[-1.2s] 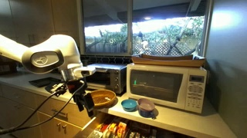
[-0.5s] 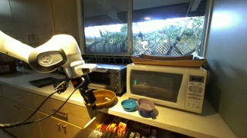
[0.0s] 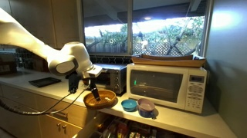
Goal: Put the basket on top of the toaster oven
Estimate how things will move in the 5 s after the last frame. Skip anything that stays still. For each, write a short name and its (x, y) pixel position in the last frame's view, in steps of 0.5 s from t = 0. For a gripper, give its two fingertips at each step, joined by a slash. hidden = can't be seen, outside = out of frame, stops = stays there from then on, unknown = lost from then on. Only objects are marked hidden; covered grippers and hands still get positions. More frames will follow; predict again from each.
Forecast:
woven wicker basket: (100, 99) (100, 99) (100, 99) (100, 99) (98, 99) (91, 92) (91, 76) (95, 62) (100, 53) (104, 47) (105, 49)
gripper: (99, 100)/(95, 92) (94, 108)/(92, 98) (99, 108)/(97, 98) (101, 110)/(100, 104) (101, 107)/(101, 106) (91, 104)/(91, 103) (96, 81)/(96, 80) (98, 76)/(97, 75) (103, 61)/(102, 60) (108, 54)/(107, 53) (108, 56)/(107, 55)

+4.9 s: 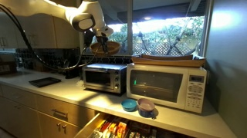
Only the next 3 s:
woven wicker basket: (105, 48) (104, 53) (106, 56) (107, 58) (107, 60) (106, 62) (106, 62)
gripper: (108, 55)/(108, 54) (107, 60)/(107, 59) (110, 58)/(110, 58) (109, 60)/(109, 60) (110, 61)/(110, 61) (109, 63)/(109, 62) (110, 46)/(108, 43)

